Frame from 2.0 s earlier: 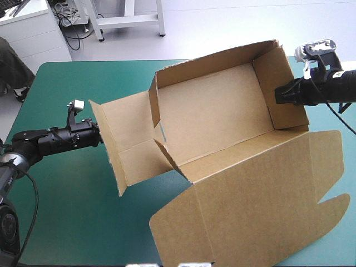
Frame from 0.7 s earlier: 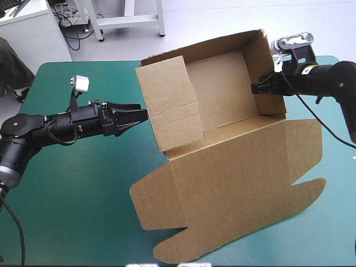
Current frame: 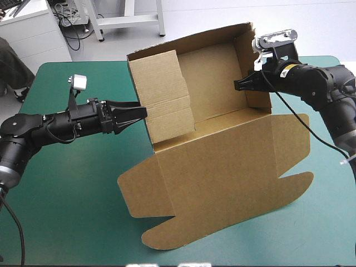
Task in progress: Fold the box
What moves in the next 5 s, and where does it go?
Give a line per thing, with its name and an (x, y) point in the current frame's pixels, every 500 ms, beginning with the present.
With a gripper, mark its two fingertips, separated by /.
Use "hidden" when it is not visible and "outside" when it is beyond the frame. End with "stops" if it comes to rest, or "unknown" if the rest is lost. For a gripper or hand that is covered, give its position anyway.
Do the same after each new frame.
brown cardboard box: (215, 135) (209, 130) (207, 127) (205, 124) (206, 134) (209, 154) (209, 179) (204, 186) stops
left gripper: (147, 110)/(147, 115) (145, 98)/(145, 103) (148, 95)/(146, 98) (150, 92)/(147, 93) (153, 97)/(149, 97) (156, 107)/(152, 107) (157, 123)/(153, 123) (158, 129)/(151, 128) (163, 129)/(137, 123) (143, 113)/(121, 105) (122, 124)/(104, 114)
right gripper: (250, 79)/(255, 78) (249, 77)/(254, 77) (250, 76)/(254, 76) (250, 75)/(255, 75) (250, 83)/(255, 83) (250, 97)/(255, 97) (247, 118)/(251, 118) (240, 130)/(247, 129) (225, 136)/(252, 132) (229, 129)/(257, 124) (231, 123)/(260, 118)

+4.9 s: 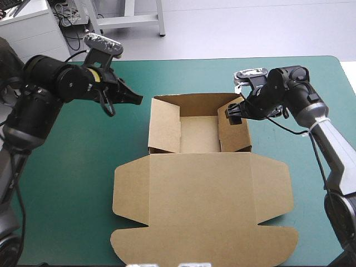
brown cardboard box: (203, 187) (203, 187) (203, 187) (203, 188) (213, 187) (246, 160) (277, 153) (303, 159) (305, 156) stops
left gripper: (129, 102)/(110, 93) (105, 176)/(89, 165) (92, 230)/(77, 219) (86, 247)/(70, 236) (85, 248)/(70, 237) (85, 248)/(70, 237) (85, 249)/(69, 237) (85, 249)/(69, 238) (85, 248)/(69, 237) (87, 244)/(71, 232) (89, 239)/(77, 224)
right gripper: (231, 123)/(260, 118) (231, 123)/(259, 118) (229, 126)/(257, 121) (229, 134)/(251, 130) (239, 129)/(246, 127) (275, 103)/(279, 103) (313, 102)/(321, 103) (345, 113)/(355, 116) (351, 83)/(355, 87) (301, 77)/(322, 76) (284, 128)/(309, 123)

